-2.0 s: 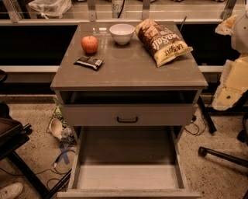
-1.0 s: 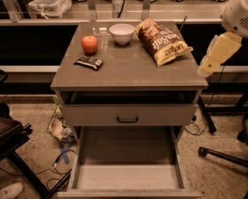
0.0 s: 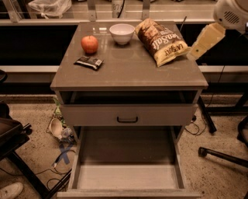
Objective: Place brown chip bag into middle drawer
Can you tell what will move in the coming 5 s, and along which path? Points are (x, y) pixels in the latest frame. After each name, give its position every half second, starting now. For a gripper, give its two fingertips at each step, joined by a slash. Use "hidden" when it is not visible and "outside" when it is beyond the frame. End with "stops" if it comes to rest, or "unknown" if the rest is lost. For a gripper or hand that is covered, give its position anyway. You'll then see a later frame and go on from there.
brown chip bag: (161, 42) (161, 42) (161, 42) (161, 42) (160, 42) (158, 41) (155, 40) (155, 40) (155, 40) (155, 33) (153, 15)
robot gripper with yellow fingers: (189, 58)/(217, 12) (182, 46)/(209, 11) (172, 38)/(199, 12) (162, 38)/(188, 19) (156, 40)/(179, 25) (151, 42)/(170, 29) (147, 44)/(161, 34) (147, 44)/(158, 36) (148, 44)/(154, 38) (148, 37)/(154, 31) (148, 19)/(154, 11)

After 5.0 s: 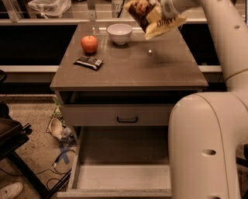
brown chip bag: (153, 15) (160, 1) (183, 2) (205, 12) (209, 36) (213, 60) (212, 78) (202, 106) (188, 130) (174, 147) (164, 153)
robot gripper with yellow fingers: (148, 19)/(154, 11) (148, 3)/(155, 0) outside (187, 12)/(198, 8) (198, 38)/(210, 33) (209, 64)/(222, 57) (210, 83)/(223, 75) (203, 113)/(214, 105) (189, 137)/(199, 130) (175, 154)/(184, 146) (165, 158)/(173, 151)

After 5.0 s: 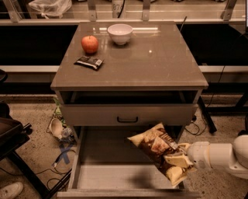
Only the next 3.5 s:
brown chip bag: (164, 153) (155, 155) (152, 156) (152, 156) (153, 159) (155, 163) stops
robot gripper with yellow fingers: (165, 158)/(173, 151) (156, 159)/(165, 152) (153, 160)/(162, 152) (153, 160)/(161, 152) (152, 165)/(162, 149) (151, 172)/(164, 144) (152, 170)/(165, 137) (161, 153)/(168, 117)

